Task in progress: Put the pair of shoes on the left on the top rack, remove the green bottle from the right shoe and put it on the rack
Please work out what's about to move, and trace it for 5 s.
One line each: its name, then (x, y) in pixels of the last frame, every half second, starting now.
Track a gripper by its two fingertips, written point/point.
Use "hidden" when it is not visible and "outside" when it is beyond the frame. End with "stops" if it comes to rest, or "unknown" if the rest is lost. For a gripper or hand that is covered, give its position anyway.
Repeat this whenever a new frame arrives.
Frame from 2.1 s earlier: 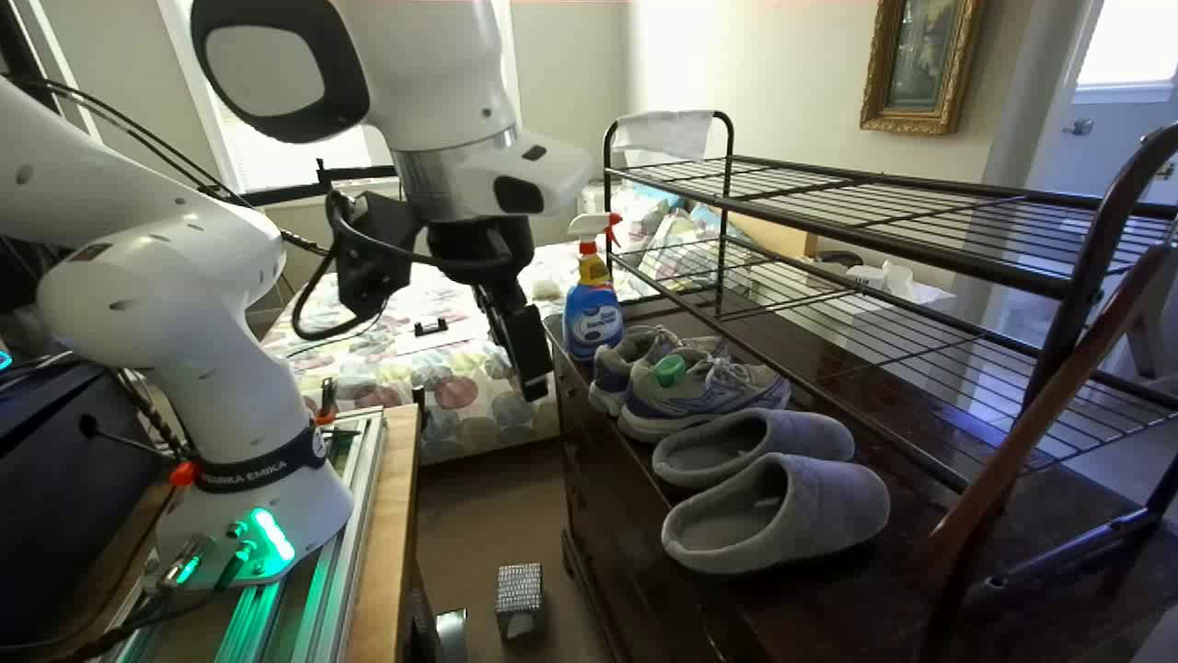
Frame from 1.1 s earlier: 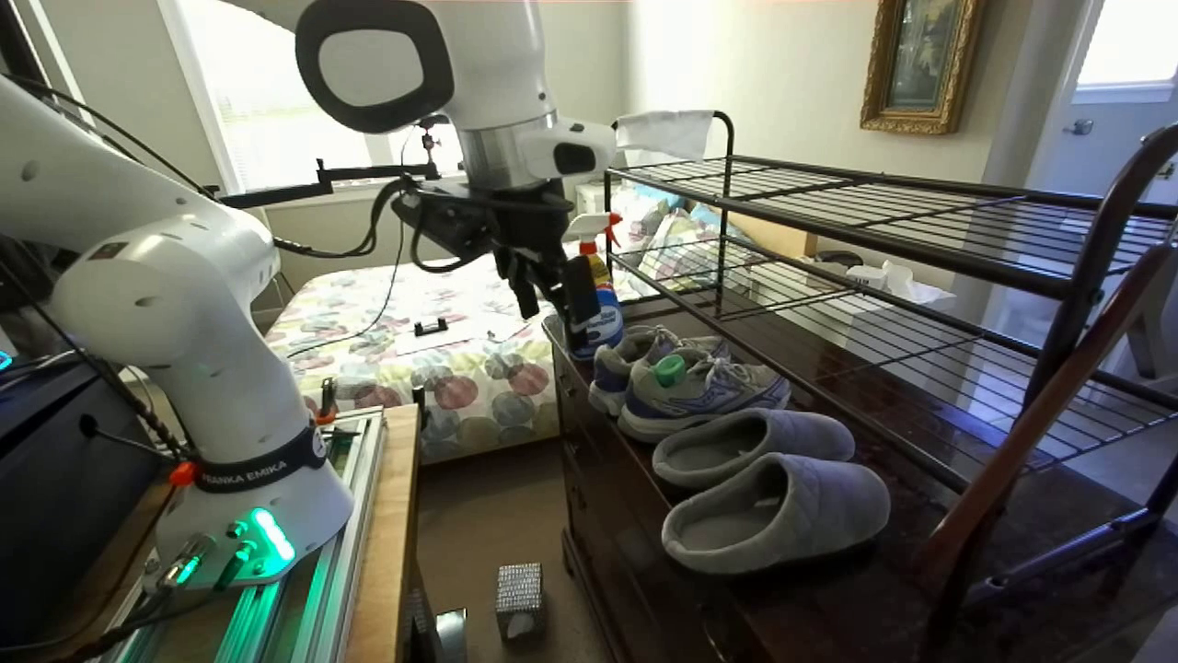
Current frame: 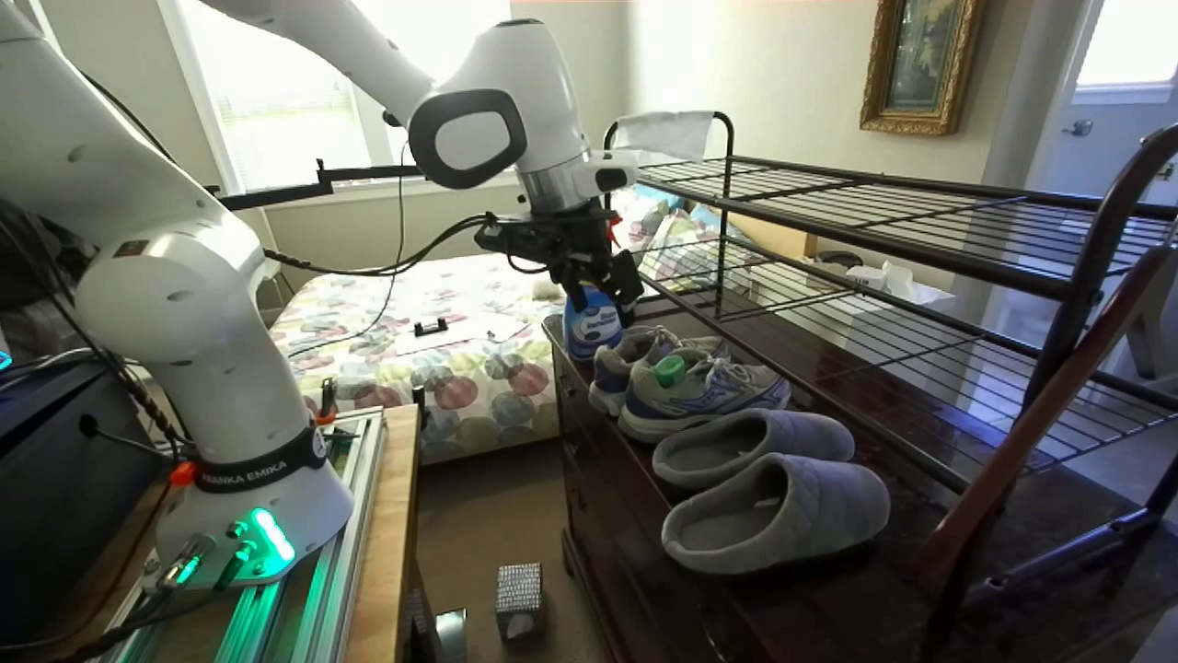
grey and blue left sneaker: (661, 368) (661, 368) (661, 368) (661, 371) (661, 371) (658, 369) (633, 367) (590, 364) (548, 334) (525, 290) (535, 244)
grey and blue right sneaker: (701, 398) (701, 398) (701, 398) (701, 400) (698, 399) (692, 396) (668, 391) (629, 385) (586, 353) (560, 304) (572, 249)
small green bottle: (663, 383) (663, 383) (663, 383) (669, 386) (668, 385) (664, 379) (644, 368) (610, 355) (565, 313) (533, 258) (535, 202)
gripper: (628, 325)/(585, 312) (647, 334)/(604, 323) (665, 366)/(623, 351) (670, 379)/(629, 363) (671, 383)/(632, 367) (665, 383)/(647, 375) (643, 380)/(633, 376) (610, 379)/(599, 374) (563, 352)/(552, 348) (525, 297)/(514, 293) (537, 228)/(526, 227)

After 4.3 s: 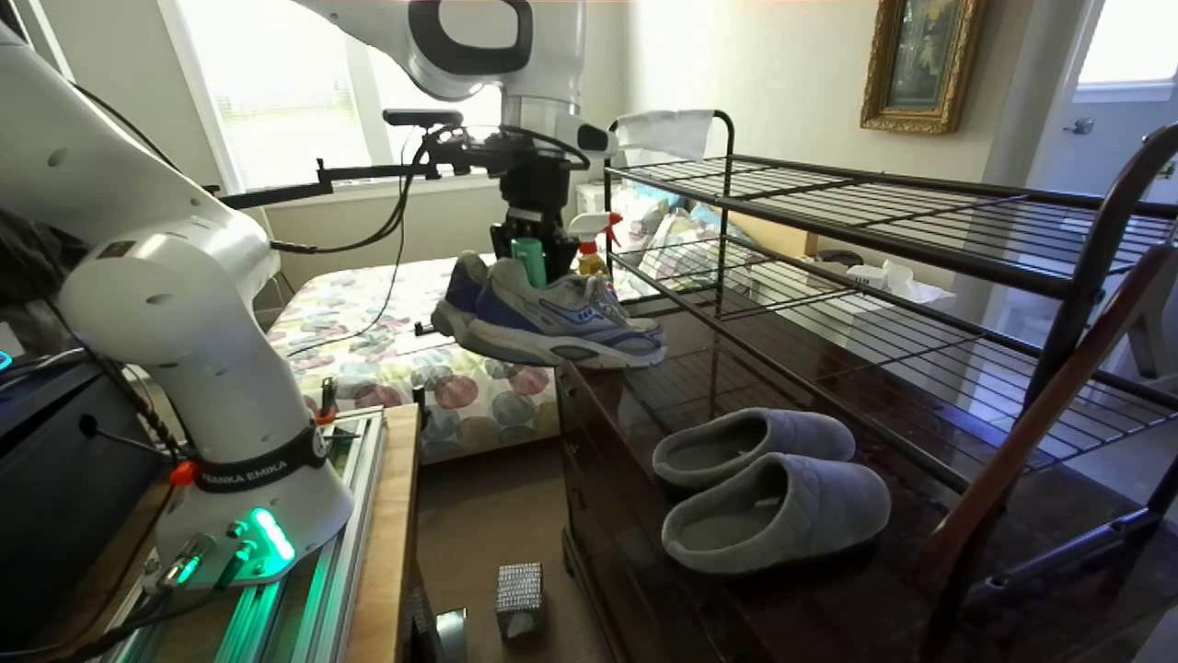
grey and blue left sneaker: (521, 306) (532, 259) (543, 213) (551, 192) (576, 176) (622, 131) (670, 95) (713, 74) (743, 85) (767, 111) (777, 126)
grey and blue right sneaker: (556, 322) (568, 267) (581, 212) (590, 187) (616, 169) (664, 119) (713, 84) (757, 65) (788, 77) (814, 103) (823, 120)
small green bottle: (532, 276) (534, 220) (536, 164) (540, 139) (561, 120) (609, 69) (662, 35) (710, 16) (740, 32) (761, 65) (772, 84)
gripper: (536, 317)/(525, 313) (526, 252)/(516, 250) (559, 182)/(547, 183) (556, 193)/(545, 194) (580, 180)/(569, 181) (628, 123)/(616, 126) (681, 87)/(670, 91) (731, 64)/(721, 68) (741, 84)/(731, 87) (777, 109)/(767, 110) (788, 122)/(779, 124)

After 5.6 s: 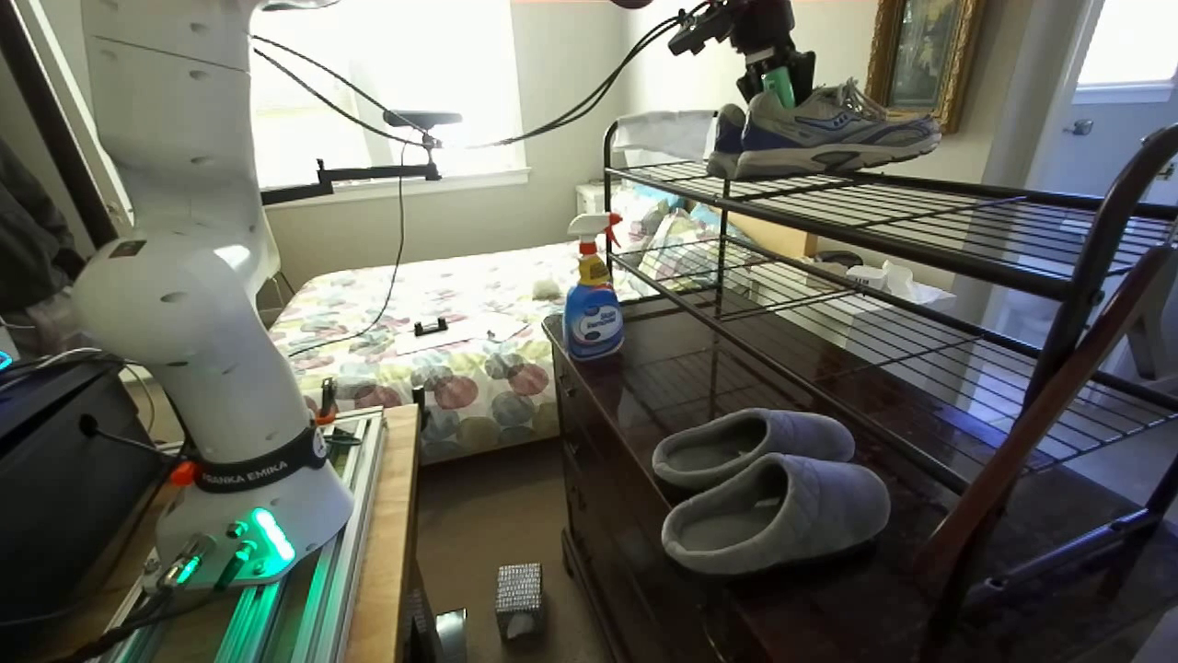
grey and blue right sneaker: (830, 136) (835, 146) (839, 155) stops
small green bottle: (782, 101) (790, 110) (797, 118) (797, 118) (797, 118) (797, 118) (798, 118) (799, 118) (805, 118) (813, 119) (822, 120)
gripper: (796, 138)/(786, 139) (803, 145)/(794, 146) (815, 122)/(790, 127) (821, 64)/(782, 79) (830, 8)/(790, 39) (809, 58)/(773, 84) (789, 94)/(748, 105) (797, 96)/(752, 102) (812, 106)/(772, 111) (805, 110)/(788, 112) (800, 110)/(795, 110)

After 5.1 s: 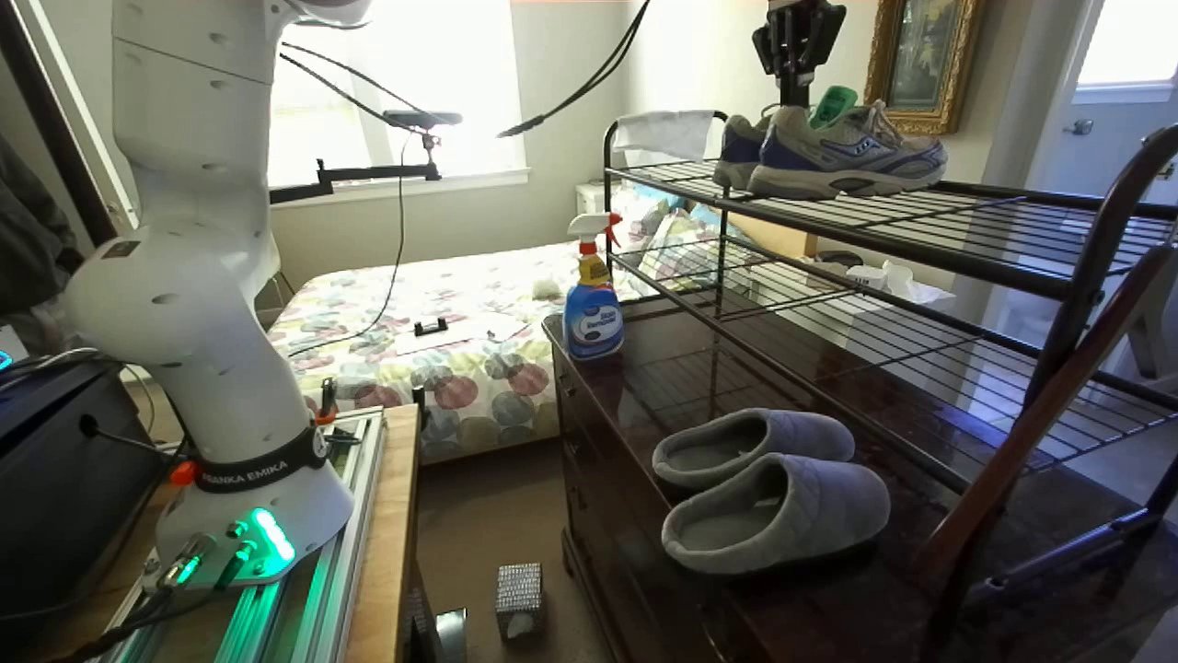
small green bottle: (823, 120) (823, 120) (823, 121) (812, 118) (803, 98) (804, 50) (860, 24) (910, 3) (901, 38) (890, 72) (871, 122)
gripper: (802, 109)/(793, 110) (824, 97)/(791, 101) (835, 108)/(798, 111) (831, 105)/(816, 107) (831, 87)/(816, 89) (814, 21)/(799, 25) outside outside outside (925, 34)/(908, 52) (903, 102)/(886, 117)

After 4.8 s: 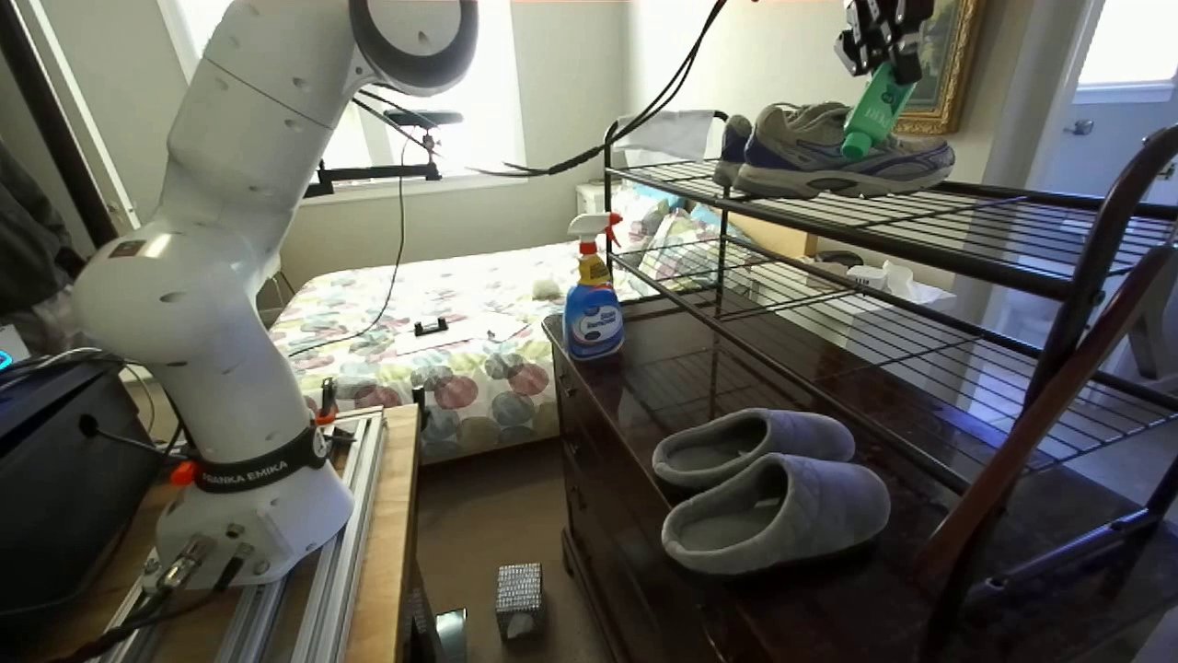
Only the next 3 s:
small green bottle: (876, 109) (864, 139) (857, 157) (857, 175) (871, 186) (875, 194) (874, 199)
gripper: (911, 79)/(895, 95) (901, 107)/(885, 121) (889, 134)/(876, 145) (891, 154)/(880, 164) (904, 162)/(893, 172) (914, 154)/(888, 179) (924, 96)/(888, 130)

